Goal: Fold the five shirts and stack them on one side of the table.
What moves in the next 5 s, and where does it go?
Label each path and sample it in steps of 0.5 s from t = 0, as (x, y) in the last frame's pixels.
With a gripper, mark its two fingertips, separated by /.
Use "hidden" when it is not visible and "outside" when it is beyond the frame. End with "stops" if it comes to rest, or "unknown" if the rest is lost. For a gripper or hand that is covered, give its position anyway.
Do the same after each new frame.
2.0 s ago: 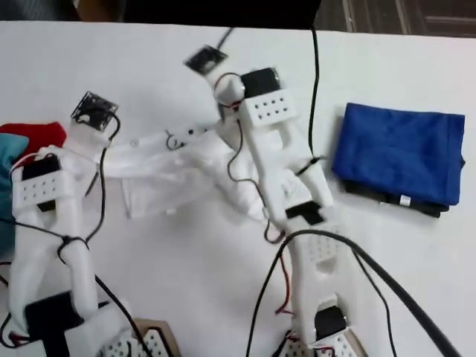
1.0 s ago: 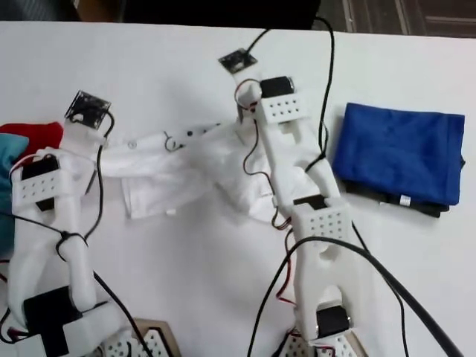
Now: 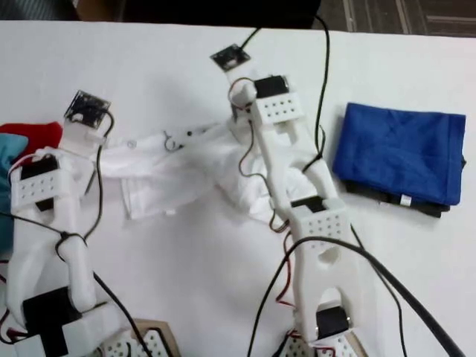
white printed shirt: (202, 171) (202, 171) (204, 167) (202, 152) (213, 161) (223, 169) (232, 203) (236, 230) (228, 227) (203, 182) (200, 170)
left gripper: (79, 170)/(83, 173) (79, 170)/(83, 173) (77, 167)/(81, 170) (42, 137)/(48, 140) (32, 140)/(39, 142) (22, 143)/(30, 144) (9, 154)/(15, 155) (0, 168)/(4, 169) (0, 166)/(6, 168) (45, 133)/(56, 133) (67, 104)/(75, 106)
right gripper: (244, 129)/(258, 125) (247, 127)/(256, 124) (251, 107)/(257, 105) (264, 65)/(271, 63) (315, 82)/(337, 81) (365, 100)/(404, 99) (426, 161)/(453, 161) (459, 216)/(475, 223) (443, 193)/(464, 205) (350, 71)/(377, 73) (304, 44)/(321, 42)

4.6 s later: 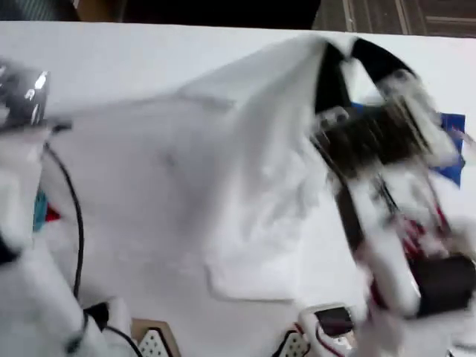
white printed shirt: (197, 171) (200, 169) (203, 171) (204, 178) (206, 184) (208, 190) (208, 199) (207, 208) (206, 213) stops
left gripper: (57, 125)/(68, 125) (69, 99)/(77, 101) (83, 89)/(88, 91) (97, 102)/(102, 104) (97, 133)/(102, 135) (97, 164)/(101, 166) (98, 191)/(102, 193) (99, 219)/(104, 221) (90, 236)/(94, 238) (96, 252)/(100, 255) (94, 253)/(107, 262)
right gripper: (328, 42)/(356, 41) (298, 45)/(312, 42) (280, 57)/(286, 54) (280, 84)/(286, 82) (284, 87)/(289, 85) (287, 91)/(293, 89) (296, 149)/(302, 146) (306, 207)/(312, 204) (308, 245)/(314, 241) (304, 260)/(310, 257) (302, 264)/(315, 257)

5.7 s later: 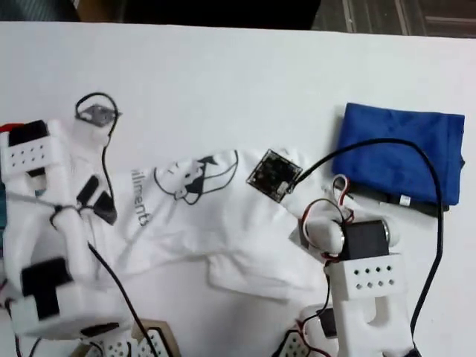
white printed shirt: (205, 217) (205, 217) (205, 217) (205, 217) (203, 216) (198, 215) (197, 215) (197, 214) (194, 209) stops
left gripper: (80, 209)/(112, 224) (80, 196)/(109, 207) (77, 181)/(87, 185) (76, 179)/(88, 186) (79, 179)/(92, 186) (84, 178)/(93, 184) (85, 174)/(101, 181) (86, 170)/(91, 173) (82, 153)/(86, 155) (86, 154)/(90, 155) (77, 144)/(97, 148)
right gripper: (301, 239)/(327, 225) (297, 229)/(320, 216) (296, 227)/(317, 214) (295, 226)/(316, 213) (295, 226)/(315, 213) (295, 226)/(315, 213) (295, 226)/(315, 213) (295, 226)/(315, 213) (294, 225)/(315, 212) (294, 222)/(315, 210) (281, 202)/(301, 190)

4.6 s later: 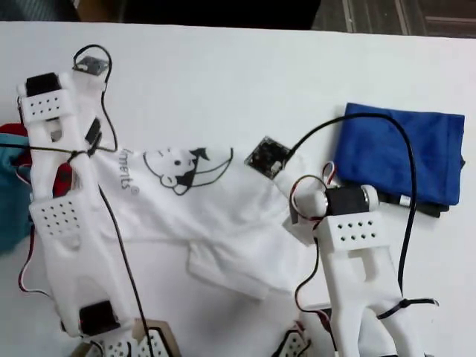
left gripper: (86, 154)/(91, 155) (75, 142)/(98, 147) (72, 184)/(92, 194) (75, 197)/(89, 203) (81, 198)/(86, 200) (75, 172)/(80, 175) (66, 172)/(70, 174) (56, 166)/(76, 173) (83, 190)/(92, 195) (91, 202)/(96, 205) (91, 204)/(96, 207)
right gripper: (294, 222)/(315, 209) (277, 197)/(297, 185) (273, 185)/(293, 174) (273, 184)/(292, 173) (273, 184)/(292, 173) (273, 184)/(292, 173) (273, 185)/(292, 174) (256, 179)/(273, 169) (266, 176)/(274, 172) (267, 157)/(276, 153) (267, 159)/(275, 155)

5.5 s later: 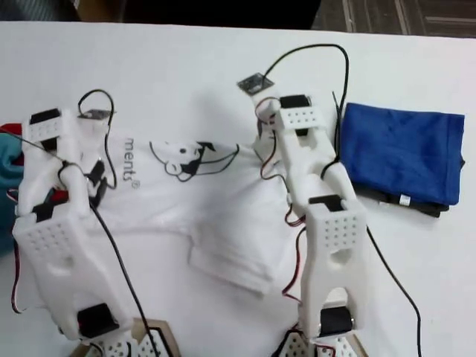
left gripper: (91, 206)/(95, 208) (83, 187)/(88, 190) (82, 182)/(86, 185) (86, 187)/(91, 190) stops
right gripper: (267, 167)/(273, 164) (251, 147)/(258, 144) (230, 218)/(237, 213) (220, 271)/(227, 265) (225, 264)/(232, 256) (229, 257)/(238, 248) (232, 253)/(245, 240) (233, 250)/(248, 235) (234, 248)/(250, 233) (225, 268)/(240, 250) (223, 280)/(236, 262)

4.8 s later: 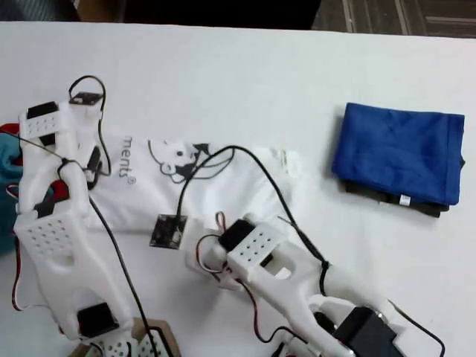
white printed shirt: (193, 198) (193, 198) (193, 198) (193, 198) (194, 199) (192, 193) (189, 185) stops
right gripper: (223, 280)/(236, 262) (223, 280)/(236, 263) (218, 291)/(228, 271) (213, 287)/(221, 273) (214, 274)/(217, 269) (219, 238)/(223, 234) (221, 189)/(226, 186) (222, 168)/(230, 163) (237, 165)/(250, 158) (255, 168)/(267, 161) (272, 171)/(285, 164)

